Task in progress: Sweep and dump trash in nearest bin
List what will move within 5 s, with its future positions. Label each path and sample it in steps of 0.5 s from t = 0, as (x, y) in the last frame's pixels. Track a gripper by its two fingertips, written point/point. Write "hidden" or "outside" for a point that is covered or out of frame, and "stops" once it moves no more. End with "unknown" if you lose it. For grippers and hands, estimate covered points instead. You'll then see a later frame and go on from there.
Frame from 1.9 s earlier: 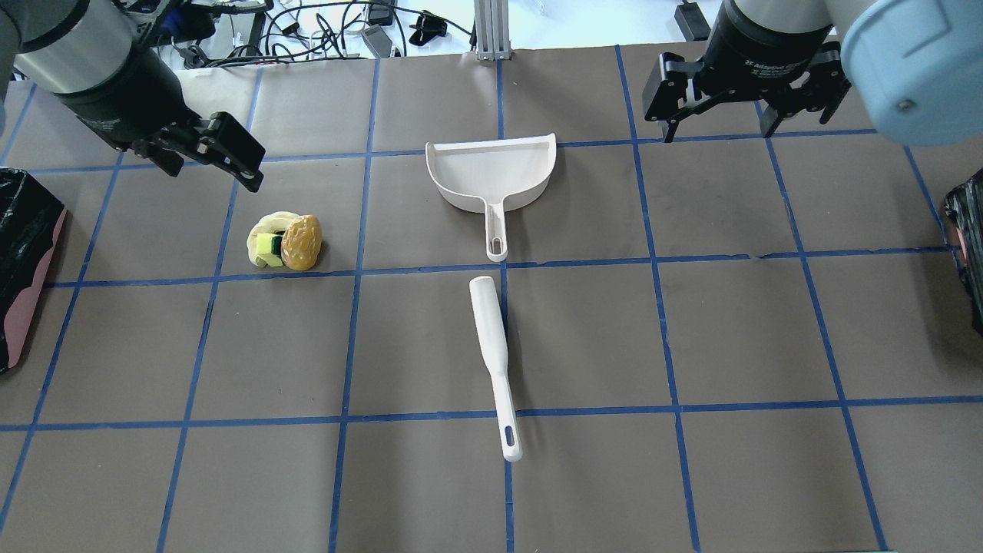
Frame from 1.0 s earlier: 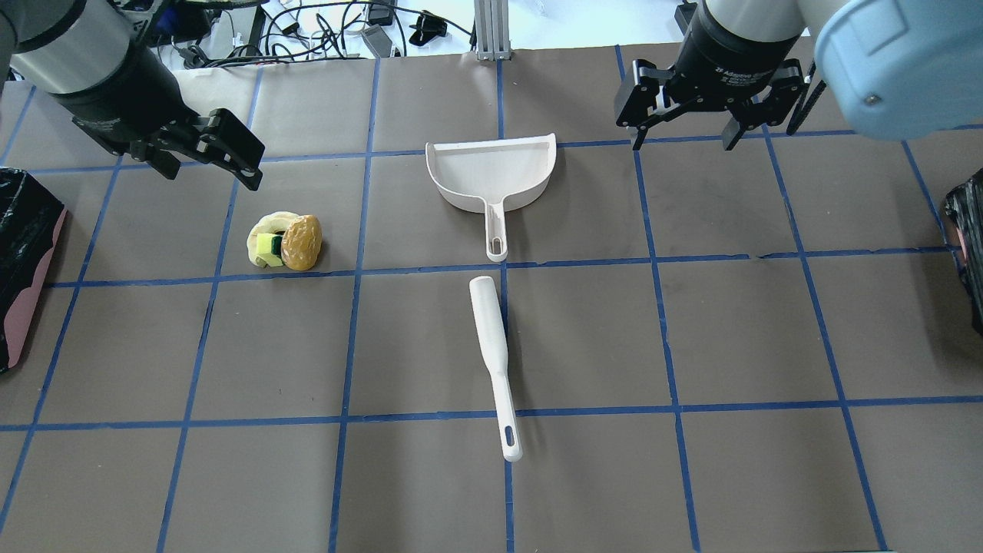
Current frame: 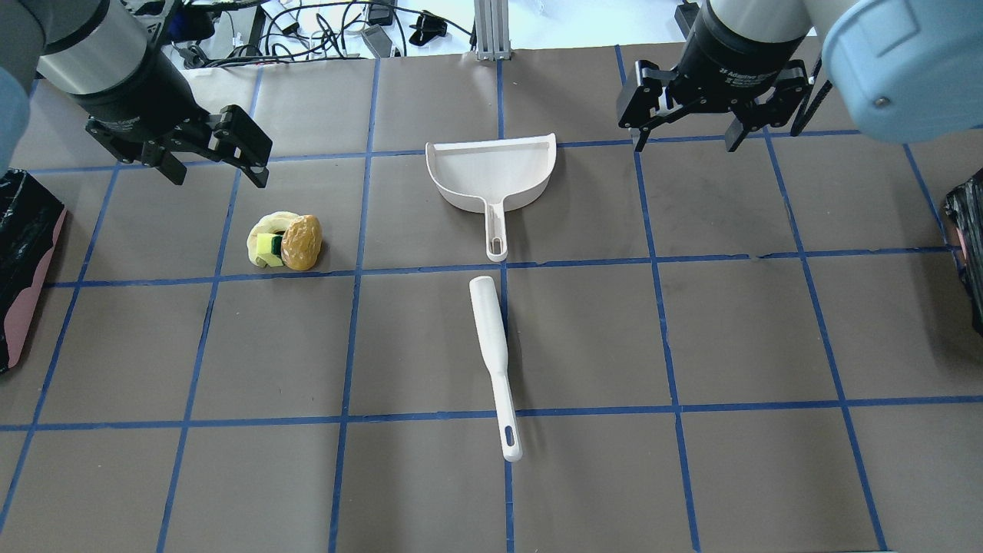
robot's left gripper: (184, 178)/(261, 181) (184, 178)/(261, 181) (183, 182)/(260, 185) (183, 186)/(260, 189) (186, 185)/(262, 187) (212, 172)/(283, 171) (257, 163)/(323, 161) (295, 141)/(356, 136) (366, 144)/(423, 139) (435, 173)/(492, 171) (454, 217)/(509, 218)
robot's right gripper: (641, 145)/(726, 147) (641, 146)/(725, 147) (641, 146)/(725, 148) (640, 147)/(725, 148) (641, 147)/(725, 148) (604, 199)/(687, 197) (527, 332)/(603, 319) (487, 393)/(554, 373) (486, 424)/(547, 403) (486, 429)/(540, 411) (483, 436)/(527, 422)

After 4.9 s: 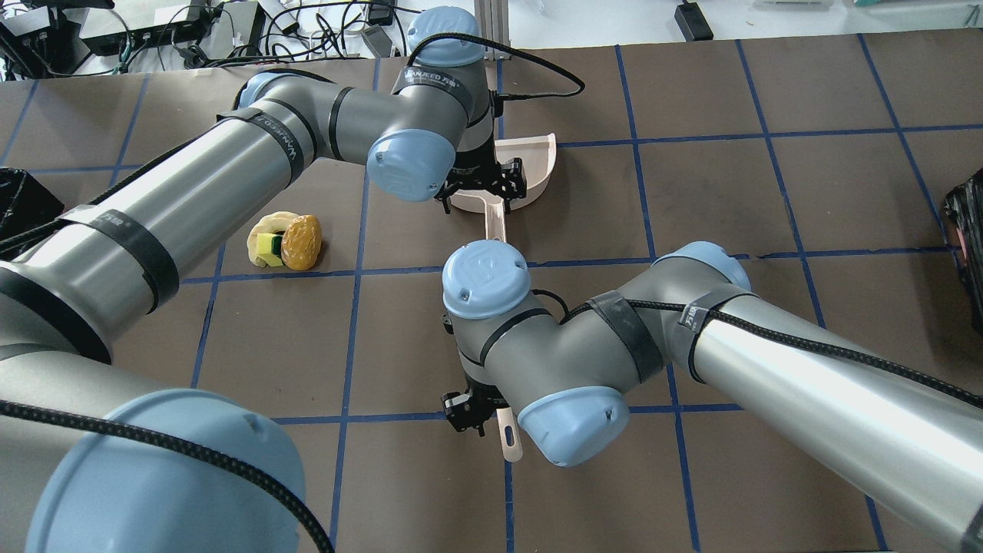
white dustpan: (491, 180) (491, 180) (505, 178) (497, 172) (458, 152) (386, 152) (313, 152) (238, 175) (175, 205) (166, 220) (171, 230)
white hand brush: (496, 361) (493, 362) (493, 363) (496, 370) (498, 372) (493, 360) (487, 349) (454, 333) (383, 318) (332, 317) (289, 319)
robot's left gripper: (452, 213)/(507, 213) (472, 235)/(526, 236) (489, 242)/(511, 243) (486, 238)/(507, 239) (427, 206)/(448, 209) (321, 183)/(340, 191) (224, 178)/(237, 192) (131, 188)/(135, 204) (52, 206)/(49, 224) (44, 209)/(36, 227) (60, 215)/(52, 232)
robot's right gripper: (483, 435)/(527, 422) (489, 437)/(524, 427) (498, 435)/(516, 430) (491, 439)/(510, 438) (482, 441)/(501, 444) (461, 424)/(477, 435) (446, 410)/(461, 422) (405, 380)/(419, 393) (338, 357)/(349, 369) (271, 362)/(282, 373) (240, 364)/(252, 374)

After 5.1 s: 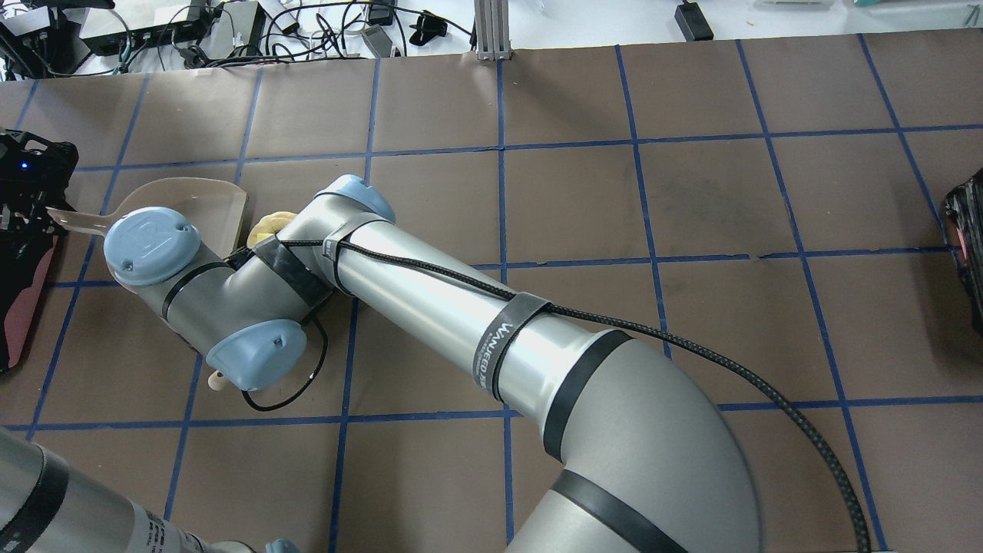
white dustpan: (172, 232) (181, 235) (187, 238) (189, 240) (190, 242) (191, 243) (191, 243) (189, 243) (179, 242) (169, 242) (151, 241)
white hand brush: (283, 320) (280, 314) (287, 315) (298, 310) (301, 293) (280, 277) (244, 263) (244, 263) (325, 294) (407, 326) (480, 356)
golden-brown bread roll: hidden hidden hidden hidden (298, 244) hidden hidden (191, 252) (186, 252) (180, 252) (166, 252)
yellow-green sponge piece: hidden hidden hidden hidden hidden hidden (183, 234) (169, 232) (162, 234) (155, 236) (140, 238)
pale curved pastry: (269, 233) (269, 233) hidden hidden hidden hidden hidden hidden hidden hidden (166, 215)
robot's left gripper: (63, 216)/(55, 233) (79, 225)/(73, 242) (85, 228)/(79, 245) (89, 229)/(83, 246) (91, 231)/(85, 248) (93, 232)/(87, 249) (92, 232)/(87, 249) (92, 232)/(87, 249) (90, 230)/(84, 247) (70, 233)/(65, 251) (52, 245)/(47, 263)
robot's right gripper: (235, 362)/(248, 372) (230, 355)/(242, 365) (238, 360)/(251, 369) (249, 367)/(263, 375) (265, 351)/(280, 355) (258, 337)/(275, 337) (241, 325)/(259, 321) (248, 319)/(267, 314) (298, 323)/(317, 320) (403, 374)/(423, 370) (478, 428)/(497, 425)

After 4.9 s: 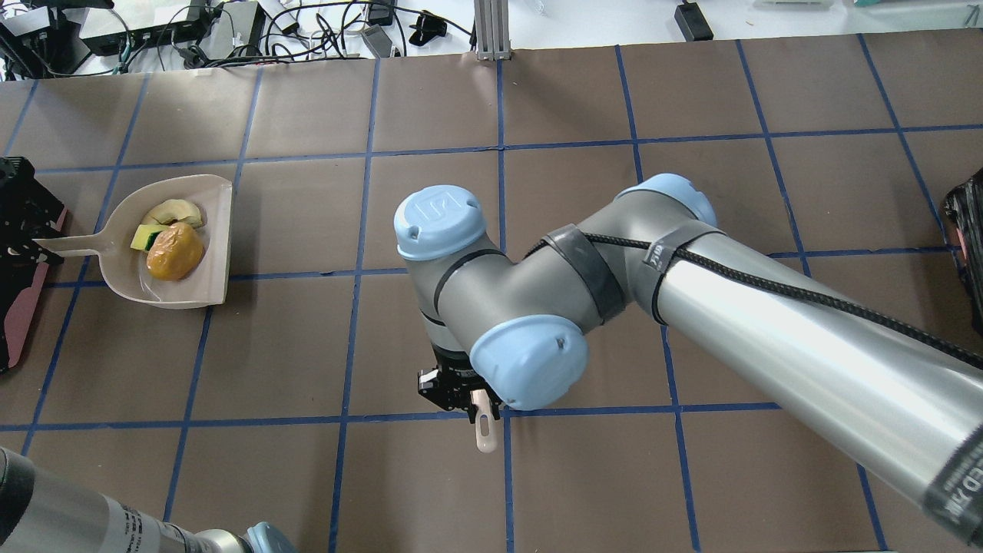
white dustpan: (160, 241) (93, 242) (36, 241) hidden hidden hidden hidden hidden hidden hidden hidden
white hand brush: (479, 353) (486, 372) (494, 379) (501, 376) (505, 371) stops
golden-brown bread roll: (175, 252) (105, 254) (35, 251) hidden hidden hidden hidden hidden hidden hidden hidden
yellow-green sponge piece: (149, 238) (77, 238) hidden hidden hidden hidden hidden hidden hidden hidden hidden
pale curved pastry: (174, 215) (109, 214) (40, 210) hidden hidden hidden hidden hidden hidden hidden hidden
robot's left gripper: (58, 245)/(53, 262) outside outside outside outside outside outside outside outside outside outside
robot's right gripper: (474, 422)/(493, 420) (477, 444)/(496, 445) (482, 448)/(501, 449) (488, 440)/(508, 442) (478, 429)/(528, 432) (465, 385)/(532, 388) (443, 293)/(524, 296) (473, 222)/(561, 226) (604, 155)/(693, 153) (686, 143)/(775, 137) (692, 152)/(781, 146)

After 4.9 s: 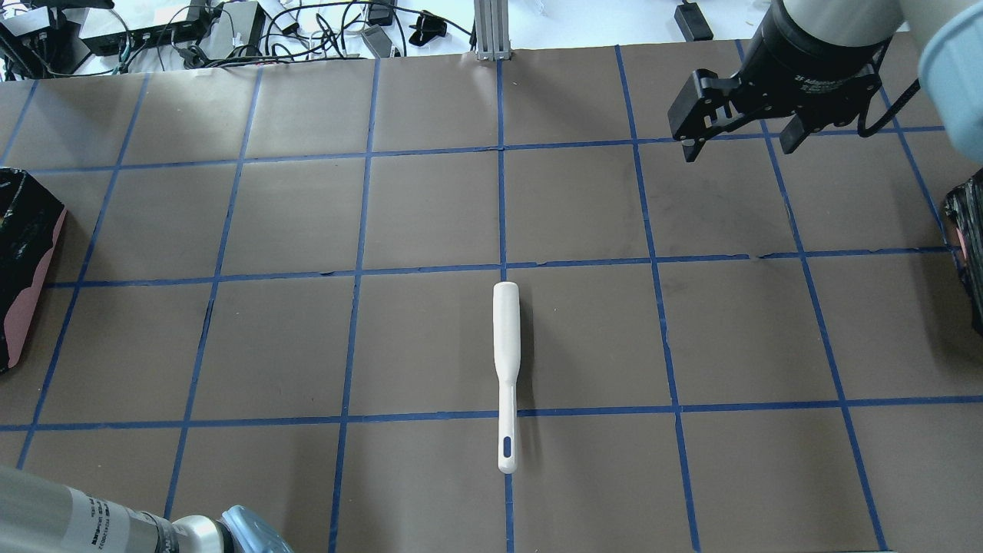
white dustpan: hidden hidden (101, 94) (146, 95) (242, 99) (350, 100) (419, 125) (477, 157) (504, 170) (509, 170) (511, 174)
robot's left gripper: outside outside outside (50, 153)/(72, 161) (193, 157)/(217, 158) (323, 165)/(346, 166) (421, 190)/(443, 191) (477, 222)/(498, 222) (492, 228)/(511, 227) (499, 232)/(518, 231) (504, 239)/(525, 238)

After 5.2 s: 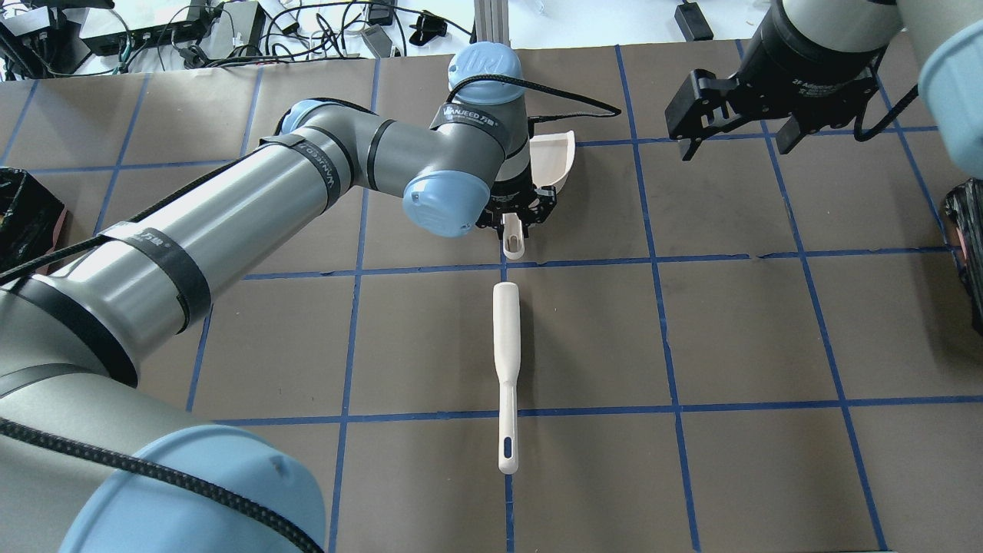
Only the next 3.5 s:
robot's left gripper: (504, 241)/(525, 239) (493, 230)/(538, 226) (457, 210)/(516, 201) (393, 204)/(454, 194) (310, 191)/(379, 184) (242, 185)/(321, 183) (208, 171)/(293, 175) (191, 174)/(277, 178)

